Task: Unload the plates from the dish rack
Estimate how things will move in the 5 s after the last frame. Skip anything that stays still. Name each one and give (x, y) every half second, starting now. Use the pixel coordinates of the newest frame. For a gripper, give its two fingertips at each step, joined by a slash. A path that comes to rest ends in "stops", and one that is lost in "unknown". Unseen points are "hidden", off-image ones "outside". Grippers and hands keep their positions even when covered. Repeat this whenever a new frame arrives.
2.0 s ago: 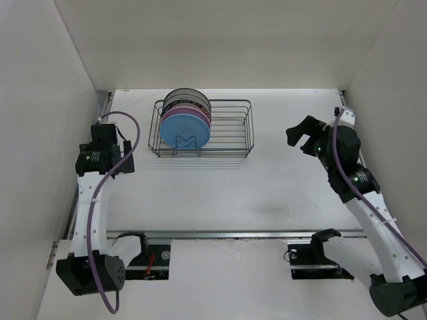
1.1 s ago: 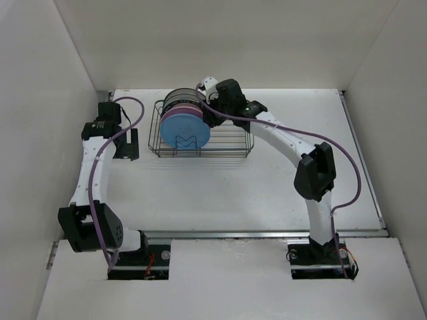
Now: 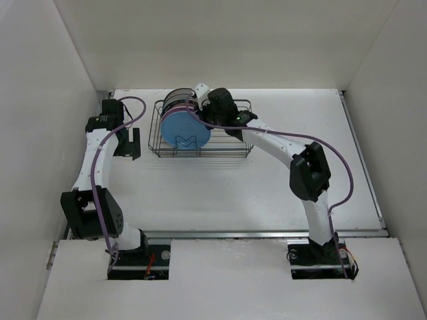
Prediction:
blue plate: (185, 130) (211, 118) (270, 121) (288, 136) (283, 144) stops
pink plate: (186, 125) (186, 125) (186, 125) (190, 119) (191, 114) (190, 94) (200, 149) (201, 184) (207, 178) (214, 163) (237, 146)
robot's left gripper: (105, 159)/(133, 158) (108, 150)/(135, 149) (154, 110)/(172, 119) (168, 114)/(171, 115) (167, 111)/(169, 113) (161, 95)/(164, 96) (176, 153)/(178, 155) (177, 183)/(179, 184) (183, 173)/(185, 174) (189, 161)/(191, 162) (175, 141)/(196, 152)
robot's right gripper: (202, 118)/(204, 117) (215, 86)/(216, 86) (306, 112)/(306, 112) (307, 149)/(307, 149) (297, 149)/(306, 159) (278, 118)/(294, 125) (257, 127)/(264, 130) (254, 125)/(260, 127) (250, 122)/(265, 122) (228, 158)/(230, 156) (251, 134)/(252, 134)

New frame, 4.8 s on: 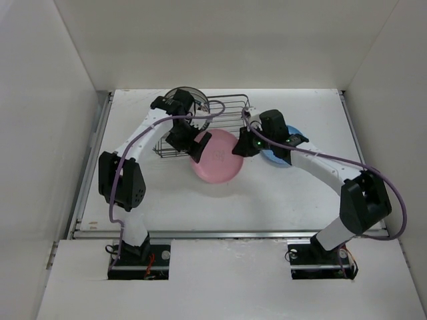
pink plate: (216, 156) (274, 128) (286, 132) (283, 141) stops
white plate with green lettered rim: (187, 117) (187, 117) (187, 117) (186, 116) (186, 115) (186, 115) (187, 115) (188, 114) (189, 113) (186, 99) (189, 114)
robot's left gripper: (181, 151)/(198, 162) (142, 129)/(168, 133) (140, 143)/(163, 145) (147, 139)/(156, 140) (139, 132)/(158, 134) (157, 99)/(175, 106) (164, 108)/(168, 110) (165, 110)/(168, 112) (168, 108)/(171, 109) (166, 101)/(169, 103) (164, 99)/(166, 100)
robot's right gripper: (234, 151)/(235, 150) (292, 123)/(294, 124) (295, 139)/(304, 150) (300, 147)/(313, 159) (254, 111)/(270, 116) (244, 116)/(259, 118) (244, 122)/(252, 123) (245, 122)/(249, 123) stops

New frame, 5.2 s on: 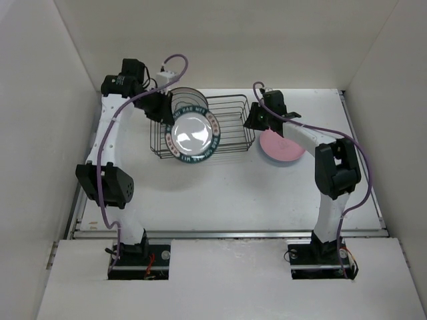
white plate with green lettered rim: (192, 134) (194, 184) (195, 192) stops
white plate with flower outline: (185, 112) (185, 112) (185, 112) (185, 112) (185, 110) (184, 101) (194, 91) (194, 161) (193, 199) (194, 195) (196, 192)
robot's left gripper: (173, 123)/(174, 123) (181, 178)/(182, 179) (178, 171)/(183, 174) (158, 138)/(171, 143) (138, 143)/(146, 144) (146, 145)/(148, 145) (147, 144)/(149, 144) (145, 143)/(147, 143) (130, 138)/(149, 136) (133, 136)/(152, 133) (141, 133)/(158, 130)
robot's right gripper: (244, 125)/(249, 126) (243, 125)/(249, 126) (238, 116)/(253, 116) (207, 103)/(217, 101) (204, 108)/(205, 108) (207, 106)/(207, 106) (219, 92)/(219, 92) (216, 169)/(216, 169) (210, 179)/(221, 170) (196, 111)/(215, 101) (204, 110)/(206, 110)

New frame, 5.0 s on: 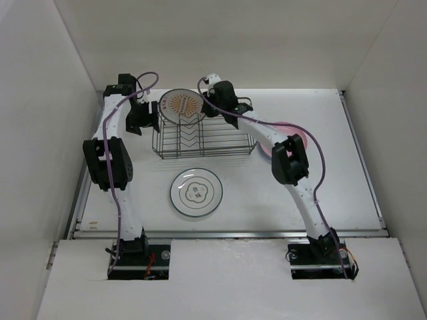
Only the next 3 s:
white plate with green lettered rim: (196, 193) (196, 193) (196, 195) (195, 203) stops
white plate with flower outline: (196, 192) (196, 192) (196, 194) (195, 203) stops
plate with orange sunburst: (182, 107) (189, 82) (190, 116) (195, 192) (195, 202) stops
robot's left gripper: (142, 134)/(159, 131) (155, 138)/(156, 138) (155, 139)/(157, 139) (152, 141)/(159, 139) (149, 140)/(158, 138) (122, 124)/(144, 121) (80, 138)/(108, 129)
robot's right gripper: (204, 109)/(205, 108) (209, 92)/(209, 92) (212, 133)/(212, 133) (216, 187)/(221, 183) (214, 191)/(222, 184) (298, 111)/(324, 121) (365, 126)/(383, 150)

